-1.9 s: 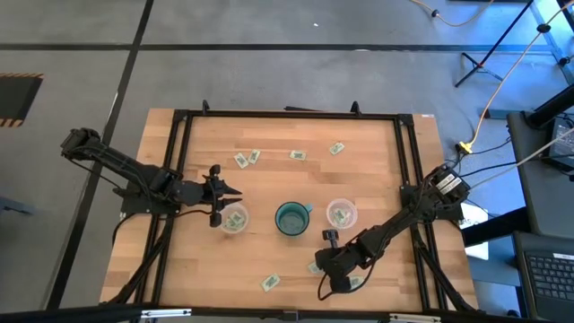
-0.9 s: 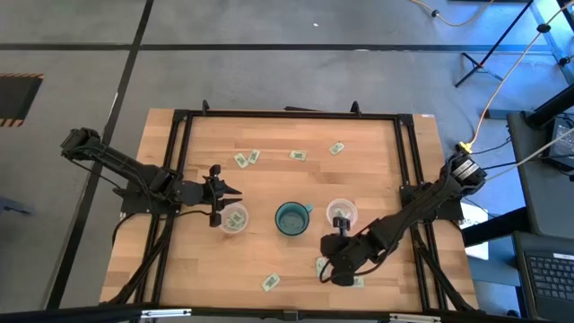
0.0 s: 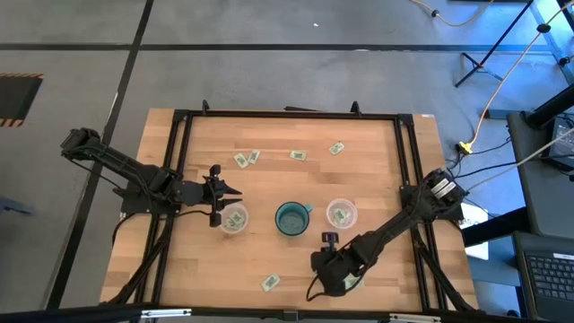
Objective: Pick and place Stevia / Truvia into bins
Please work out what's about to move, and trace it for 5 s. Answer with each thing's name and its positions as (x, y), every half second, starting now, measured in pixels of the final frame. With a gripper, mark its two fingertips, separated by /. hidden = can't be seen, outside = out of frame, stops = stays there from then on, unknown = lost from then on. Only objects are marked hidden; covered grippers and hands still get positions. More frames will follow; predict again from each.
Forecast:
robot's left gripper: (242, 194)/(242, 199) (242, 194)/(242, 199) (242, 194)/(242, 199) (242, 194)/(242, 199) (242, 194)/(242, 199) (245, 194)/(245, 200) (255, 237)/(253, 242) (271, 270)/(267, 278) (275, 278)/(271, 284) stops
robot's right gripper: (320, 270)/(319, 263) (322, 268)/(321, 262) (322, 264)/(322, 264) (331, 237)/(331, 237) (345, 211)/(345, 211) (339, 216)/(341, 211) stops

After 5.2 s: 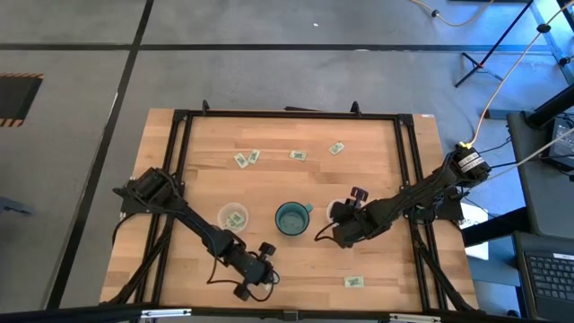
green and white sweetener packet: (270, 281) hidden hidden (239, 216) stops
robot's left gripper: (270, 280)/(270, 280) (263, 260)/(263, 260) (234, 210)/(234, 210) (235, 214)/(235, 215) (236, 209)/(237, 214) (237, 208)/(237, 212) stops
robot's right gripper: (338, 217)/(341, 209) (335, 232)/(338, 224) (345, 251)/(346, 242) (345, 265)/(345, 255) (356, 281)/(357, 272) (360, 285)/(362, 276) (362, 277)/(362, 276) (361, 274)/(362, 271) (358, 264)/(359, 264) (352, 242)/(352, 242) (351, 248)/(351, 248)

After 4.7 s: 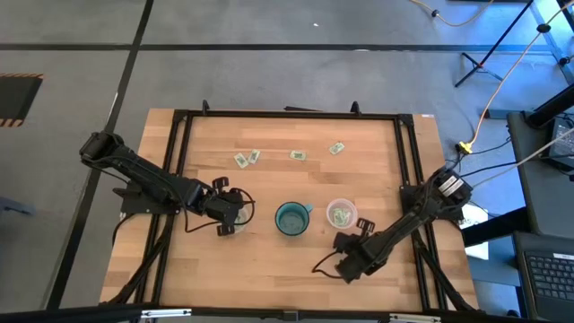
green and white sweetener packet: hidden hidden hidden hidden hidden hidden hidden (343, 252) (342, 248) (341, 243) (341, 223)
robot's right gripper: (352, 244)/(352, 244) (351, 248)/(351, 248) (350, 248)/(350, 248) (343, 250)/(343, 249) (344, 261)/(345, 250) (348, 259)/(347, 251) (348, 261)/(347, 254) (349, 258)/(349, 250) (349, 255)/(349, 251) (349, 254)/(349, 253) (348, 231)/(348, 231)

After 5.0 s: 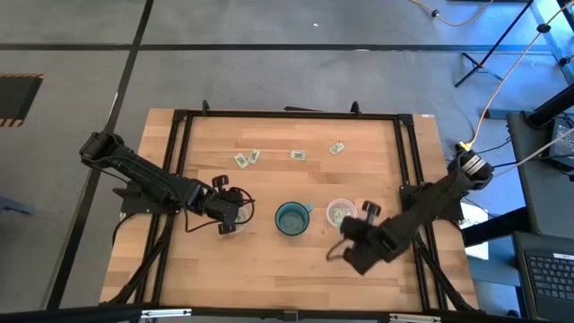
robot's left gripper: (238, 203)/(239, 206) (239, 202)/(239, 206) (239, 201)/(239, 206) (242, 184)/(244, 189) (253, 154)/(254, 158) (252, 143)/(253, 147) (257, 135)/(258, 139) stops
robot's right gripper: (349, 228)/(349, 228) (346, 213)/(346, 213) (345, 214)/(347, 210) (341, 182)/(343, 177) (337, 150)/(338, 146) (333, 152)/(334, 148) (332, 149)/(334, 145) (326, 144)/(330, 140) (327, 147)/(332, 144) (330, 153)/(335, 149) (334, 155)/(338, 153)

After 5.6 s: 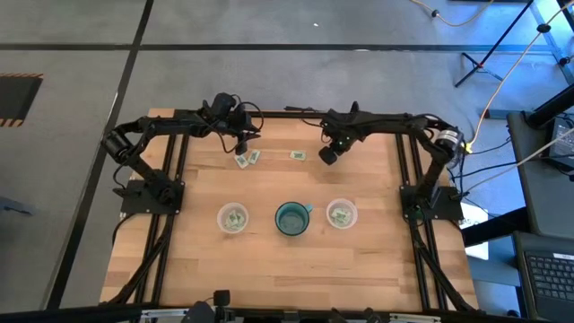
robot's left gripper: (260, 132)/(261, 136) (261, 132)/(261, 136) (261, 131)/(261, 135) (261, 130)/(262, 134) (261, 130)/(262, 134) (257, 123)/(258, 127) (246, 139)/(247, 143) (242, 152)/(243, 156) (240, 154)/(242, 159) (239, 159)/(241, 163) (239, 159)/(239, 159)
robot's right gripper: (335, 152)/(335, 152) (337, 162)/(337, 162) (339, 209)/(339, 209) (339, 216)/(340, 216) (342, 215)/(347, 211) (343, 183)/(349, 179) (348, 149)/(354, 144) (350, 142)/(356, 137) stops

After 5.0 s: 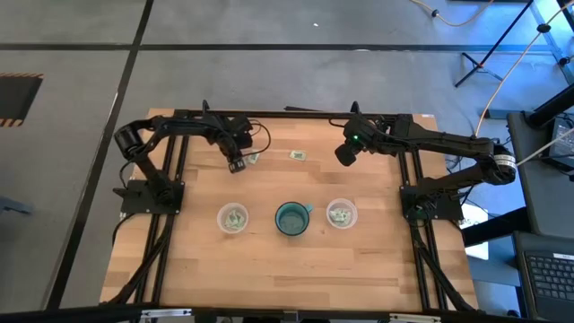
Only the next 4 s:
robot's left gripper: (239, 159)/(239, 159) (240, 158)/(240, 159) (234, 197)/(234, 197) (234, 207)/(234, 208) (232, 215)/(232, 216) (235, 215)/(235, 216) (235, 211)/(234, 215) (241, 179)/(242, 185) (258, 154)/(258, 159)
robot's right gripper: (347, 140)/(353, 135) (347, 140)/(353, 135) (347, 140)/(353, 135) (347, 140)/(353, 135) (347, 140)/(353, 135) (347, 140)/(353, 135) (347, 143)/(353, 138) (346, 142)/(351, 137) (349, 127)/(354, 122)

